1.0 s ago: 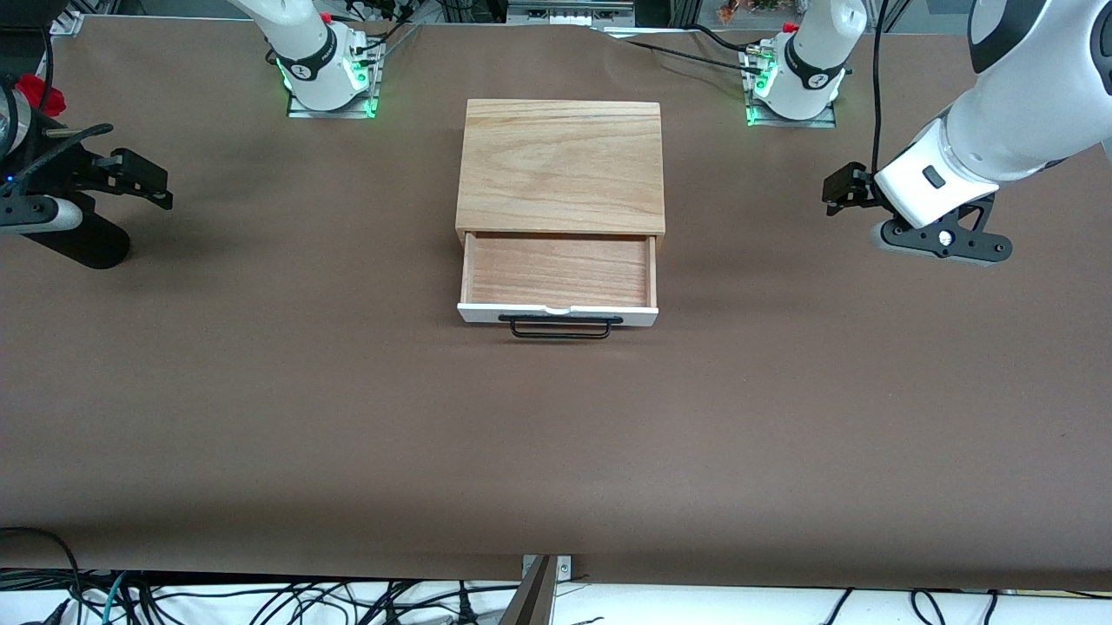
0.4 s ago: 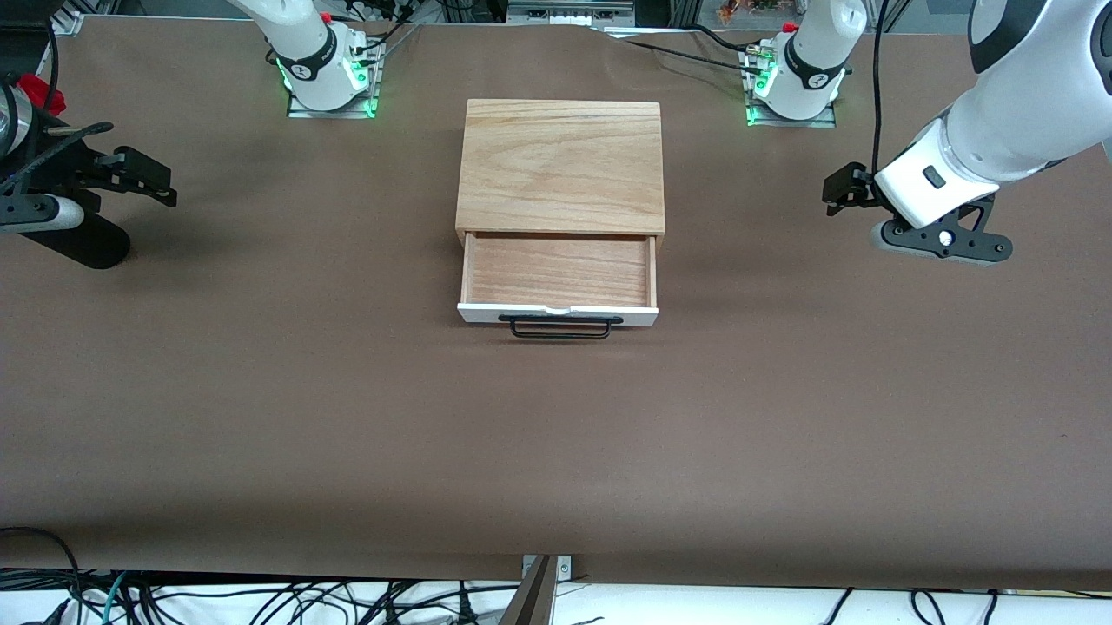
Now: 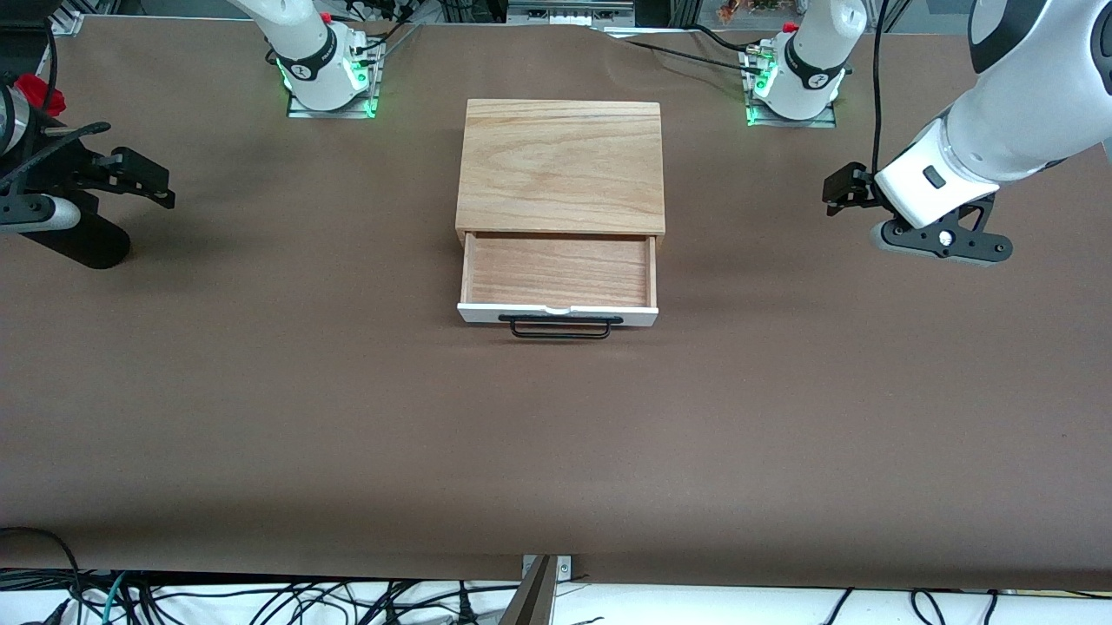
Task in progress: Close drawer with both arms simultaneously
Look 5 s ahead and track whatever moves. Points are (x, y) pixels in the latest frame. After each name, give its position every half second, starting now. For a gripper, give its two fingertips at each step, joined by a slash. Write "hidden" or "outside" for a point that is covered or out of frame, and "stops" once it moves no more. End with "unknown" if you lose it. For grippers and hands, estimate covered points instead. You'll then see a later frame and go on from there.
robot's left gripper: (831, 209)/(899, 220) (831, 209)/(900, 220) (832, 208)/(900, 219) (832, 208)/(900, 219) (832, 208)/(900, 219) (847, 213)/(915, 222) (842, 212)/(910, 221) (805, 212)/(866, 225) (696, 279)/(747, 293) (622, 330)/(667, 340) (614, 330)/(657, 338)
robot's right gripper: (99, 206)/(169, 202) (99, 209)/(169, 205) (94, 210)/(165, 206) (114, 220)/(183, 215) (103, 218)/(173, 213) (129, 224)/(199, 216) (280, 275)/(333, 260) (397, 317)/(443, 306) (435, 336)/(477, 330) (457, 334)/(498, 329) (458, 333)/(499, 328)

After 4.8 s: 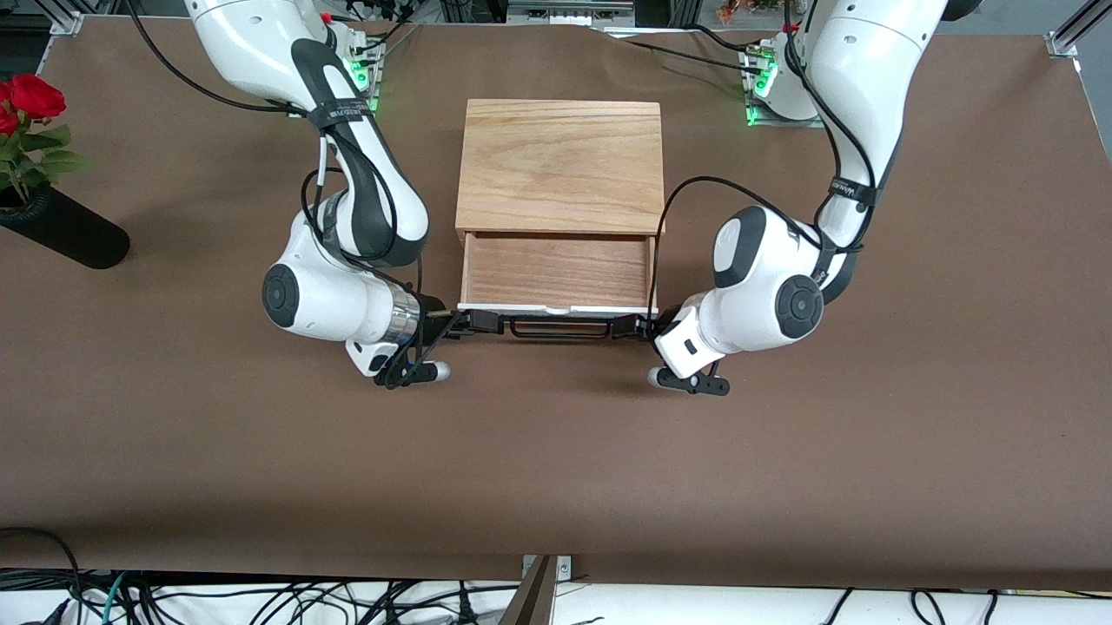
wooden drawer with white front: (558, 279) (558, 276) (561, 262) (559, 238) (559, 229) (559, 220) stops
robot's left gripper: (614, 333)/(657, 342) (615, 325)/(658, 333) (619, 306)/(662, 313) (623, 281)/(665, 288) (629, 255)/(672, 262) (631, 251)/(673, 259) (653, 283)/(696, 290) (736, 305)/(791, 316) (839, 264)/(910, 273) (887, 232)/(955, 235) (881, 226)/(949, 229)
robot's right gripper: (458, 334)/(499, 329) (461, 329)/(501, 324) (465, 311)/(505, 303) (459, 277)/(498, 269) (446, 248)/(483, 241) (430, 245)/(467, 240) (398, 296)/(435, 292) (283, 324)/(331, 316) (162, 281)/(228, 270) (129, 228)/(198, 219) (128, 205)/(195, 196)

